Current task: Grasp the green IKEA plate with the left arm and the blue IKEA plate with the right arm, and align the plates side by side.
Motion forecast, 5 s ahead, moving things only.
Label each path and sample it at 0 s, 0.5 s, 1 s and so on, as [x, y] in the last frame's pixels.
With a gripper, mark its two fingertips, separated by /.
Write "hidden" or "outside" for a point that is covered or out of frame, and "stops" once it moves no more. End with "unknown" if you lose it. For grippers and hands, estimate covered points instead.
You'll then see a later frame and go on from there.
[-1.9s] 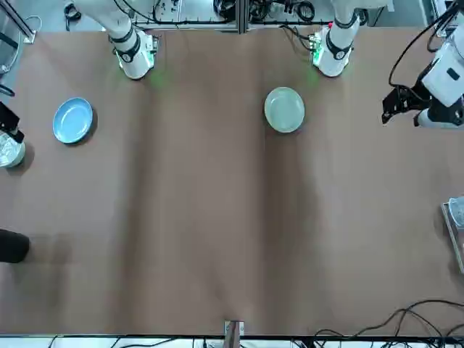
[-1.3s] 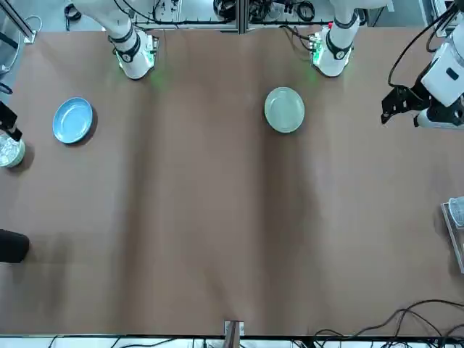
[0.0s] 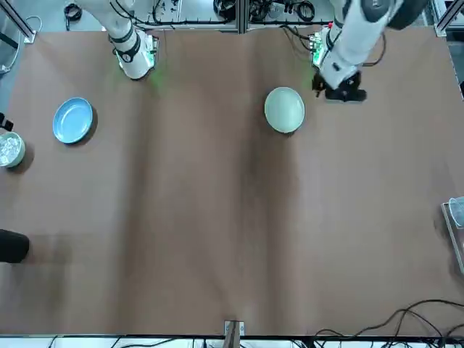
green plate: [284, 109] [284, 109] [284, 109] [284, 109] [284, 109] [284, 109] [281, 113] [276, 120] [271, 128] [266, 135] [261, 140]
blue plate: [72, 120] [72, 120] [72, 120] [72, 120] [72, 120] [72, 120] [75, 121] [80, 124] [87, 128] [93, 133] [99, 140]
left gripper: [12, 125]/[9, 131] [25, 114]/[23, 119] [54, 110]/[52, 114] [74, 119]/[71, 123] [85, 119]/[83, 124] [92, 122]/[89, 126] [97, 127]/[95, 130] [103, 132]/[101, 135] [108, 137]/[105, 140] [112, 141]/[110, 145] [119, 145]/[117, 150]
right gripper: [317, 96]/[336, 98] [286, 103]/[302, 104] [275, 112]/[290, 114] [272, 118]/[286, 121] [273, 125]/[284, 128] [273, 129]/[281, 131] [270, 133]/[275, 135] [265, 139]/[270, 142] [260, 147]/[264, 150] [255, 153]/[259, 156] [250, 158]/[254, 161]

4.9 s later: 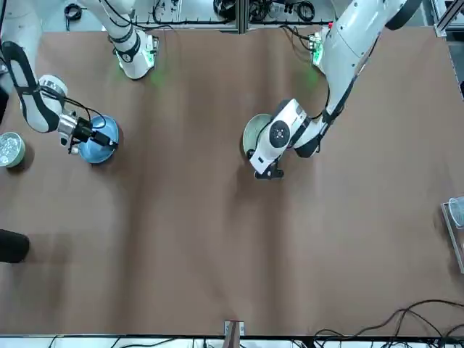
green plate: [262, 138] [257, 144] [255, 151] [248, 156] [236, 161] [226, 162] [215, 163] stops
blue plate: [98, 139] [105, 144] [112, 147] [121, 151] [133, 155] [143, 159] [154, 164] [162, 167] [170, 169] stops
left gripper: [117, 144]/[115, 149] [124, 149]/[122, 153] [131, 153]/[129, 157] [140, 157]/[138, 161] [151, 161]/[149, 165] [162, 166]/[159, 170] [171, 171]/[169, 176] [180, 175]/[177, 180] [188, 175]/[185, 179] stops
right gripper: [251, 157]/[255, 160] [245, 160]/[249, 164] [238, 161]/[243, 165] [228, 163]/[232, 167] [216, 166]/[220, 169] [204, 168]/[209, 170] [194, 170]/[198, 172] [188, 171]/[194, 174] [192, 165]/[204, 165] [199, 156]/[216, 156] [223, 161]/[244, 162]

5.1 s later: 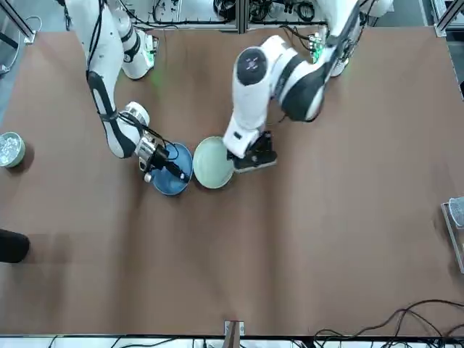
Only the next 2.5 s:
left gripper: [189, 178]/[186, 183] [186, 184]/[181, 186] [178, 196]/[167, 200] [162, 205]/[145, 217] [125, 200]/[106, 215] [82, 183]/[57, 187]
right gripper: [228, 163]/[251, 164] [278, 169]/[305, 169] [326, 172]/[359, 174] [367, 155]/[404, 158] [394, 131]/[431, 132] [399, 115]/[434, 120]

